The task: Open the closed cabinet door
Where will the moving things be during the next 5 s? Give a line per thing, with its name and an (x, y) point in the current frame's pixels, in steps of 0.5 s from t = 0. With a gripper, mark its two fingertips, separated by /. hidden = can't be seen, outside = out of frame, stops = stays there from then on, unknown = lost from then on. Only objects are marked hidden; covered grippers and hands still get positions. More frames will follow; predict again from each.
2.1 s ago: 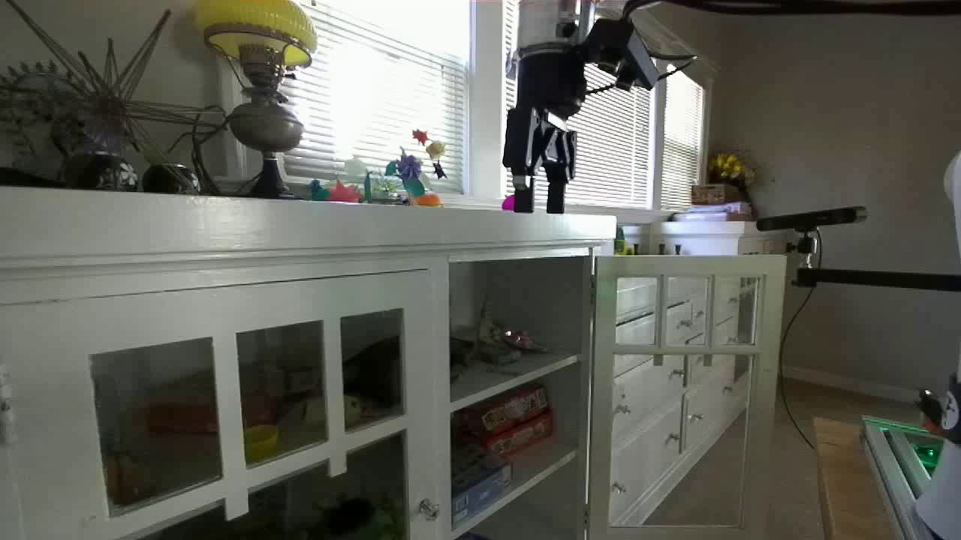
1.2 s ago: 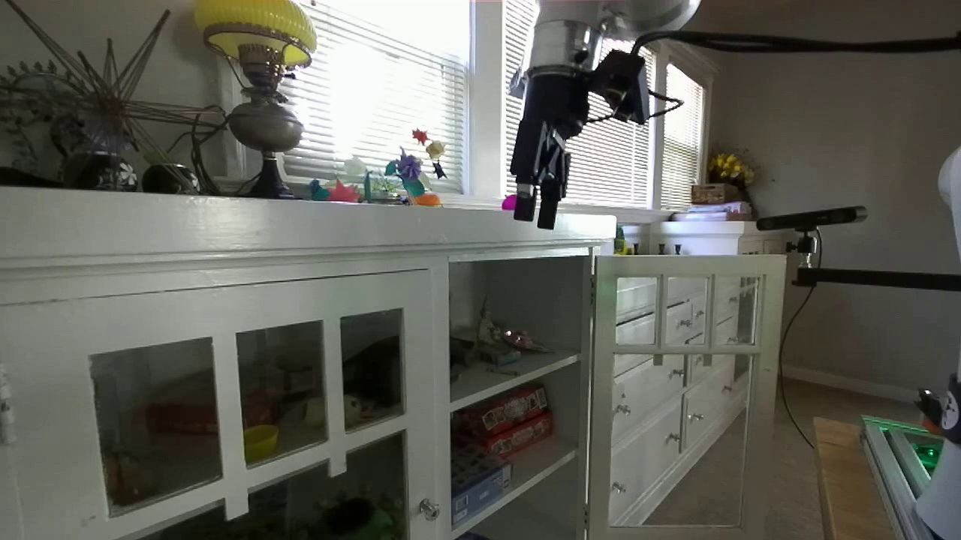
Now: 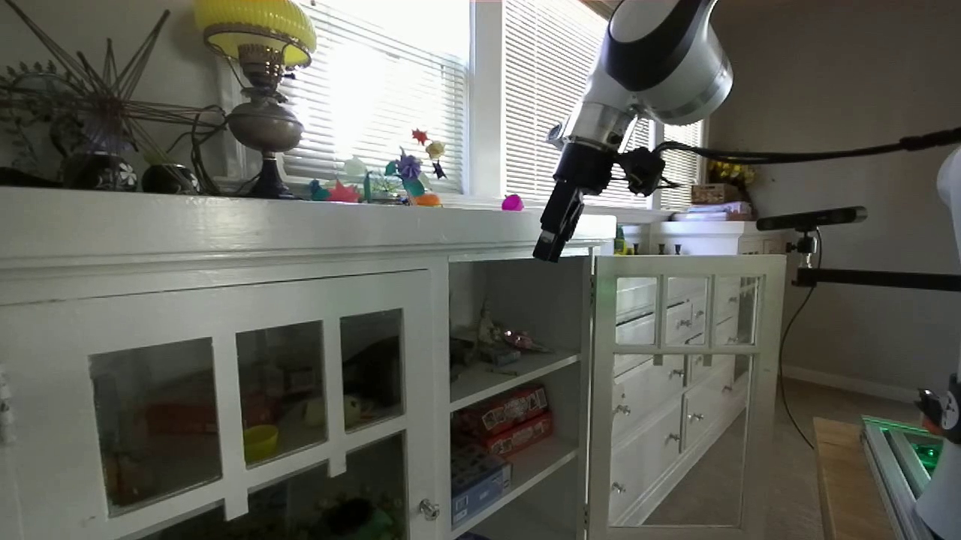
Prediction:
gripper: (549, 261)/(539, 259) (522, 267)/(512, 270) (503, 265)/(500, 271) (497, 266)/(495, 273) (484, 270)/(481, 281) (465, 291)/(461, 303) (455, 306)/(450, 320) (446, 309)/(441, 324) (435, 312)/(430, 326) (434, 312)/(430, 326) (439, 308)/(437, 319)

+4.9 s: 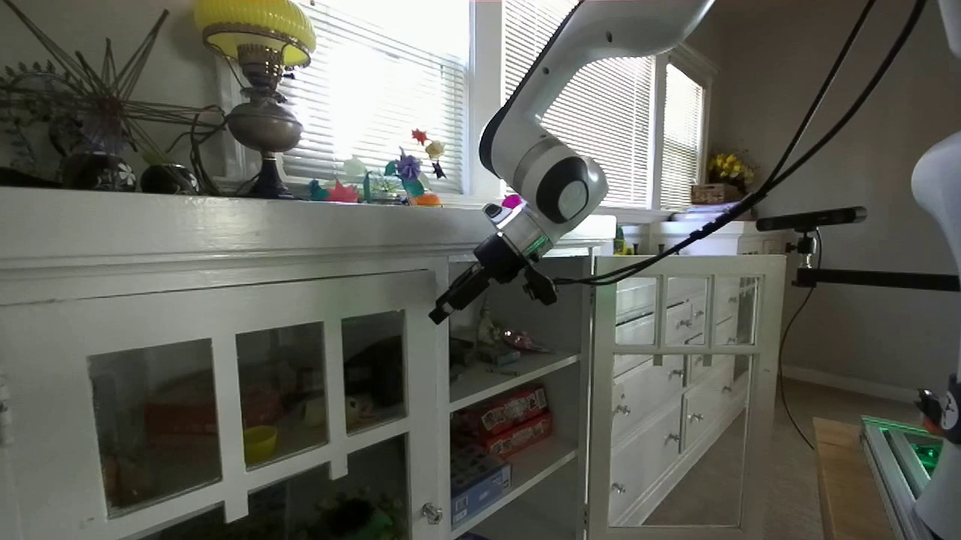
white glass-paned cabinet door: (233, 420) (239, 422) (245, 424) (253, 426) (263, 429) stops
gripper: (438, 309)/(434, 320) (457, 308)/(462, 319) (476, 315)/(488, 327) (491, 327)/(514, 343) (504, 362)/(550, 387) (519, 382)/(599, 411) (497, 270)/(577, 277) (497, 168)/(548, 167) (502, 225)/(553, 225) (500, 293)/(522, 295) (484, 314)/(484, 314)

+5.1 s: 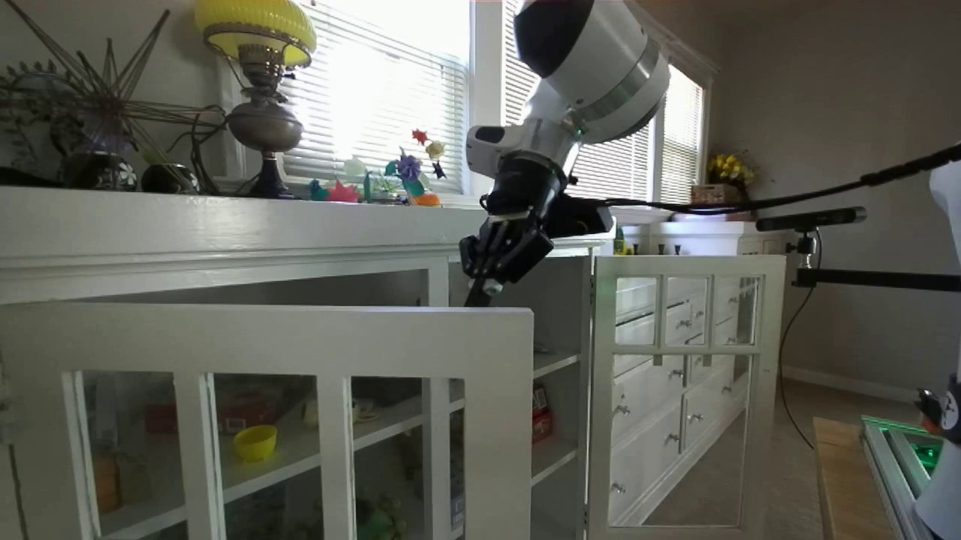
white glass-paned cabinet door: (269, 434) (269, 434) (268, 436) (264, 441) (246, 448) (205, 456) (141, 451) (77, 446) (31, 439) (20, 434) (20, 432)
gripper: (475, 315)/(475, 315) (453, 325)/(454, 325) (450, 334)/(450, 334) (442, 346)/(443, 346) (397, 394)/(398, 394) (307, 472)/(307, 472) (210, 496)/(210, 496) (148, 496)/(148, 496) (97, 515)/(97, 515) (42, 538)/(42, 538) outside

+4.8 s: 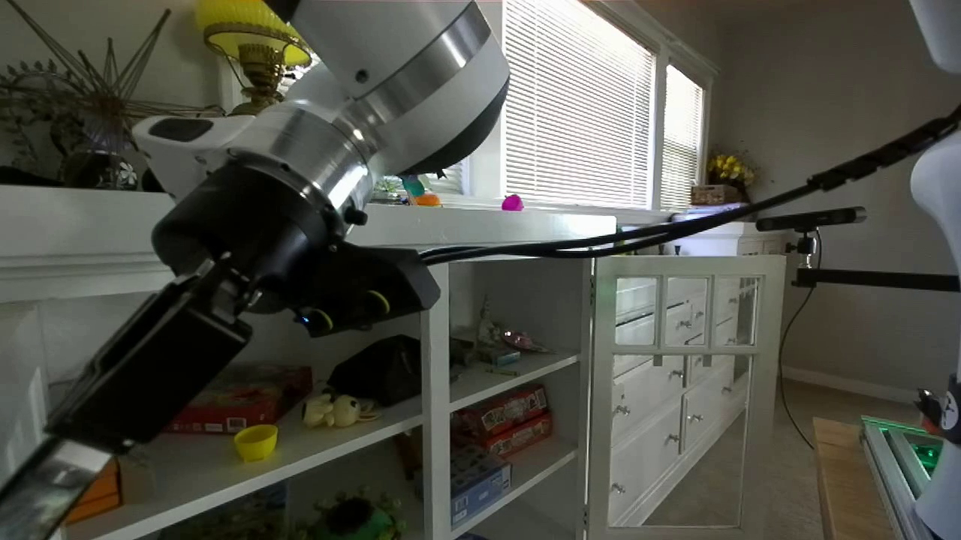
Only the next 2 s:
gripper: outside (96, 517)/(97, 518) (342, 339)/(342, 339) (493, 218)/(520, 211) (505, 209)/(563, 191)

